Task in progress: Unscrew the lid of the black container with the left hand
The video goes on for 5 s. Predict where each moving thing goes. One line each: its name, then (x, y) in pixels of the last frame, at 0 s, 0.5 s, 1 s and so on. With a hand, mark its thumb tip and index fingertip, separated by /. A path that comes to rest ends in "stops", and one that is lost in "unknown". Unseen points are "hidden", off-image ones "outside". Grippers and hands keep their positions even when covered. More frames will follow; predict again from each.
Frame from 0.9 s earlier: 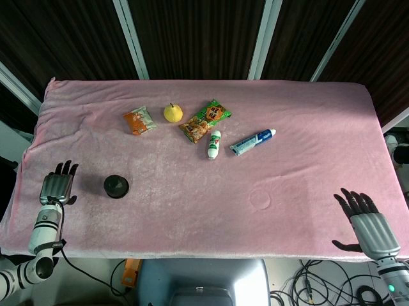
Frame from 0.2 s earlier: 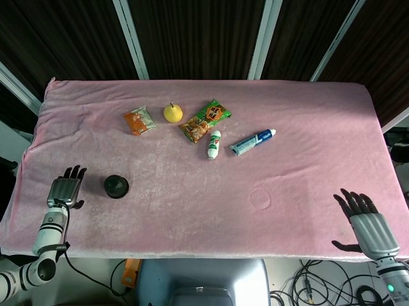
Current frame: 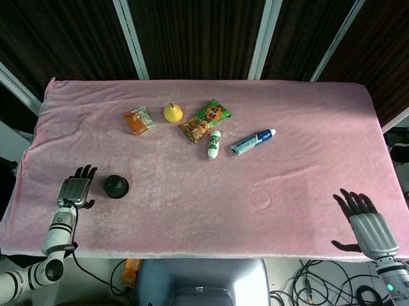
black container lid: (116, 185) (116, 185) (117, 186) (120, 189) (117, 190) (92, 166) (108, 190) (80, 166) (90, 170) (103, 181) (101, 186)
black container base with white dice: (118, 187) (118, 187) (118, 187) (121, 189) (118, 191) (94, 167) (110, 192) (82, 168) (92, 172) (106, 182) (103, 186)
left robot hand: (94, 200)/(96, 168) (114, 201)/(118, 168) (121, 199)/(125, 166) (125, 200)/(130, 177) (123, 201)/(127, 179) (102, 177)/(100, 155) (112, 202)/(117, 178) (90, 177)/(89, 155) (99, 182)/(99, 160) (111, 193)/(113, 170) (108, 197)/(110, 170)

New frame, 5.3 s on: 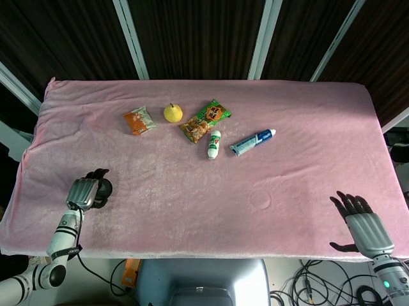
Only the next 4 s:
black container lid: (100, 189) (100, 188) (100, 188) (98, 186) (80, 188) (66, 193) (68, 197) (72, 198) (72, 198)
left robot hand: (107, 200)/(109, 170) (105, 200)/(107, 168) (103, 199)/(106, 171) (102, 195)/(105, 172) (85, 197)/(87, 174) (71, 202)/(71, 176) (70, 205)/(68, 175) (63, 204)/(61, 170) (53, 201)/(50, 168)

